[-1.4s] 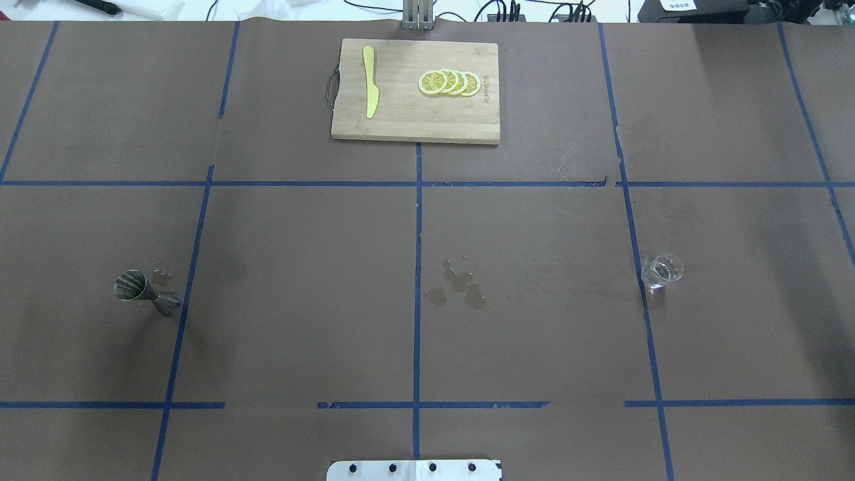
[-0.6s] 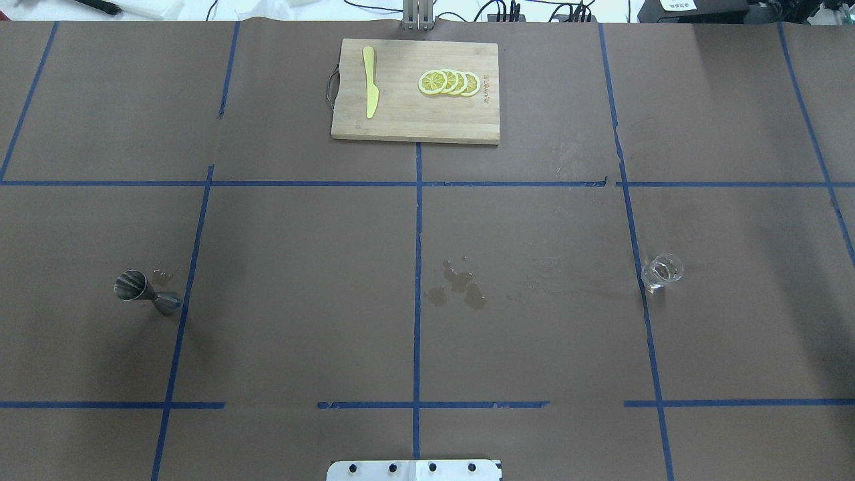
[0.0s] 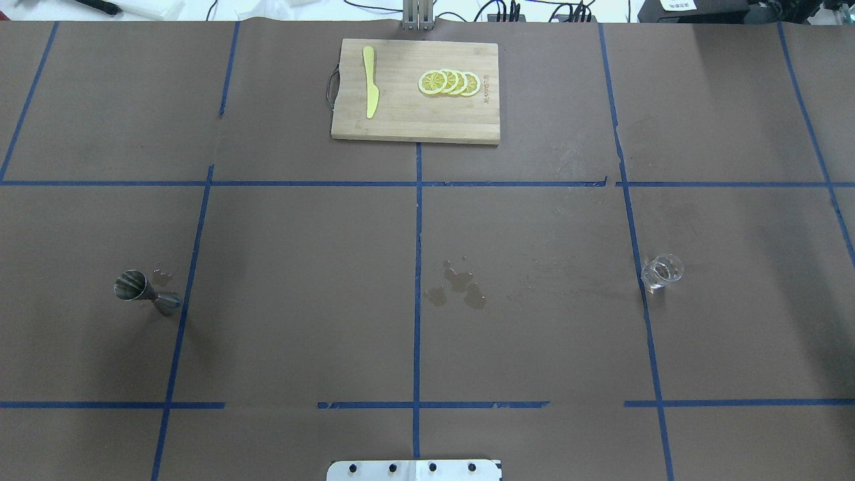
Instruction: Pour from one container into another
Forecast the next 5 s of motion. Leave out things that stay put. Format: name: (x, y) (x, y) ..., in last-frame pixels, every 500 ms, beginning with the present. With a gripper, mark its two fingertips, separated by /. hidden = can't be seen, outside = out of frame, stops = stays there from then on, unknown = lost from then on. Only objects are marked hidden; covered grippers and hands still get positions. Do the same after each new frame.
robot's left gripper: outside outside outside outside outside/(35, 137) (80, 155)/(134, 160) (111, 205)/(169, 207) (100, 243)/(157, 239) (98, 264)/(155, 261) (99, 277)/(155, 275) (103, 285)/(159, 283)

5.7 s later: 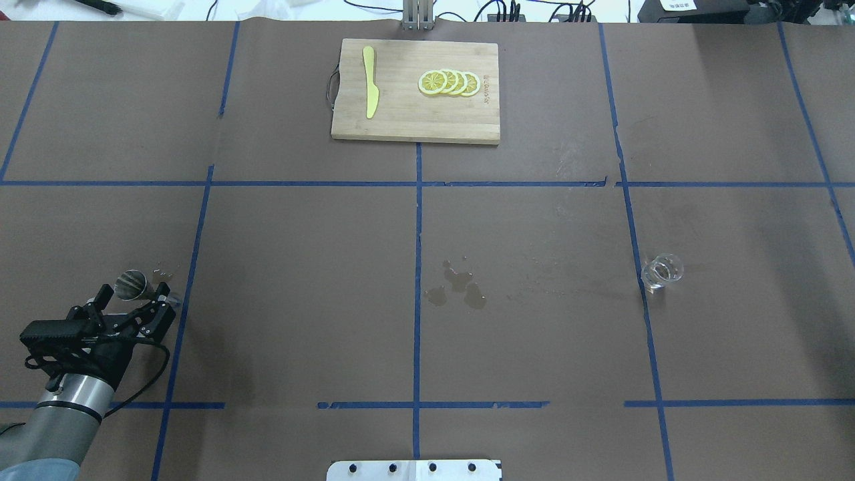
robot's left gripper: (112, 288)/(164, 287) (115, 289)/(167, 289) (124, 291)/(175, 290) (125, 287)/(169, 287) (131, 286)/(165, 285) (134, 288)/(166, 288) (138, 290)/(167, 291) (144, 293)/(165, 293) (146, 292)/(158, 293) stops

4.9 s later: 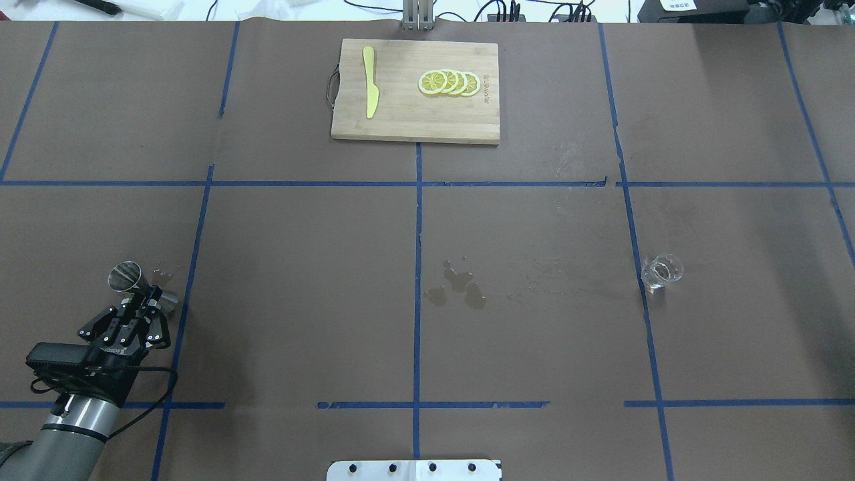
steel jigger: (142, 287) (150, 281) (201, 276) (272, 274) (332, 257) (366, 227) (396, 212) (413, 204) (416, 200) stops
robot's left gripper: (145, 288)/(157, 289) (152, 280)/(164, 282) (208, 276)/(220, 279) (292, 277)/(305, 282) (332, 258)/(344, 264) (365, 226)/(376, 233) (394, 216)/(405, 223) (412, 210)/(422, 217) stops
robot's right gripper: outside outside outside outside (846, 201)/outside (763, 205)/(801, 195) (685, 222)/(726, 219) (657, 238)/(707, 234) (652, 270)/(706, 264) (645, 280)/(697, 279) (635, 284)/(686, 282)

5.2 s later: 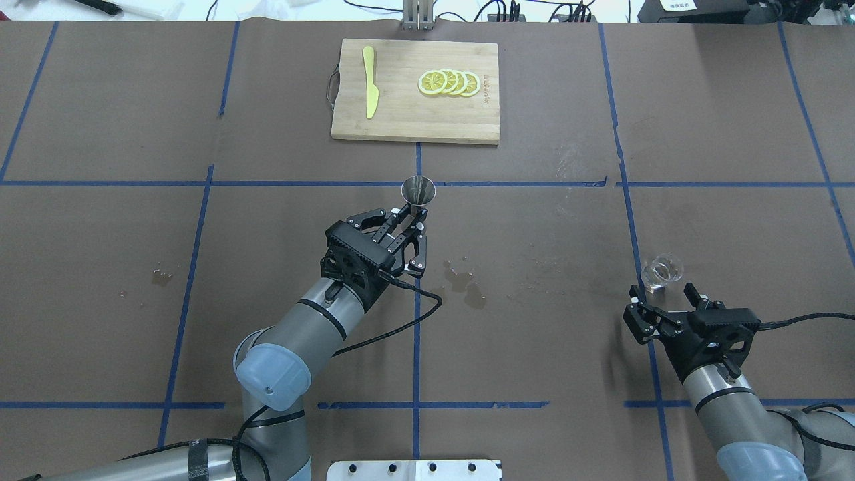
steel jigger: (418, 198) (418, 198) (418, 198) (418, 198) (418, 198) (418, 198) (418, 198) (419, 198) (422, 200) (429, 209) (430, 214)
small clear glass cup: (663, 273) (663, 273) (663, 273) (662, 273) (661, 274) (663, 272) (665, 270) (661, 263) (645, 246) (585, 218) (544, 203)
robot's left gripper: (414, 206)/(424, 213) (414, 206)/(424, 213) (413, 206)/(424, 212) (413, 206)/(424, 213) (413, 206)/(424, 213) (413, 206)/(424, 213) (414, 206)/(424, 213) (413, 206)/(424, 213) (416, 209)/(427, 216) (423, 219)/(433, 226) (424, 228)/(433, 235)
robot's right gripper: (629, 286)/(679, 284) (626, 288)/(676, 286) (631, 282)/(680, 281) (630, 277)/(679, 276) (619, 269)/(666, 268) (623, 267)/(665, 266) (635, 263)/(661, 263) (633, 258)/(659, 258) (614, 240)/(642, 238) (557, 215)/(587, 212) (510, 198)/(543, 194)

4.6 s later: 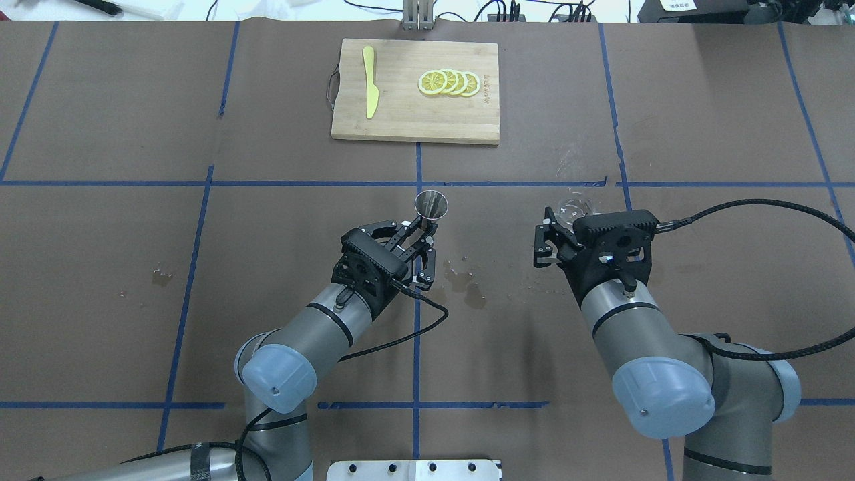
small clear glass cup: (573, 212) (538, 201) (502, 190) hidden hidden hidden (472, 187) (470, 185) (467, 181) (465, 174) (464, 168)
robot's right gripper: (547, 211)/(577, 208) (502, 196)/(535, 190) (479, 192)/(513, 183) (468, 195)/(501, 183) (452, 188)/(483, 175) (451, 188)/(481, 173) (451, 189)/(481, 172) (456, 191)/(483, 172) (461, 190)/(486, 169) (466, 184)/(489, 161) (466, 176)/(488, 151)

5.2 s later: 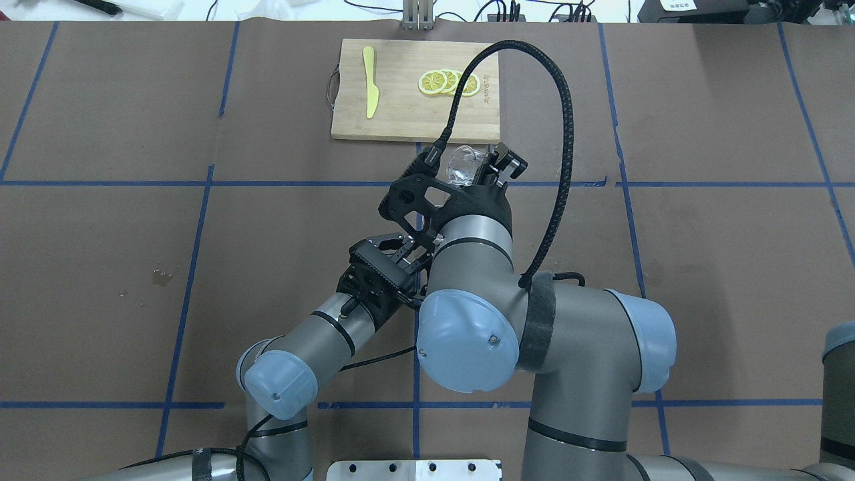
steel jigger: hidden hidden hidden hidden hidden (426, 214) (368, 200) (267, 191) (117, 212) (70, 235) (62, 259)
small clear glass cup: (464, 166) (464, 167) (461, 165) (461, 163) (466, 164) hidden hidden (580, 170) (598, 178) stops
robot's left gripper: (430, 234)/(440, 242) (430, 234)/(440, 242) (430, 234)/(440, 241) (430, 233)/(440, 241) (431, 232)/(441, 240) (427, 222)/(437, 230) (372, 207)/(383, 214) (267, 193)/(279, 199) (123, 210)/(136, 215) (49, 231)/(62, 235) (72, 264)/(83, 267)
robot's right gripper: (467, 175)/(488, 150) (468, 176)/(488, 150) (468, 176)/(488, 150) (460, 173)/(481, 147) (438, 170)/(468, 150) (478, 160)/(512, 145) (524, 160)/(558, 148) (559, 175)/(592, 169) (573, 182)/(605, 176) stops

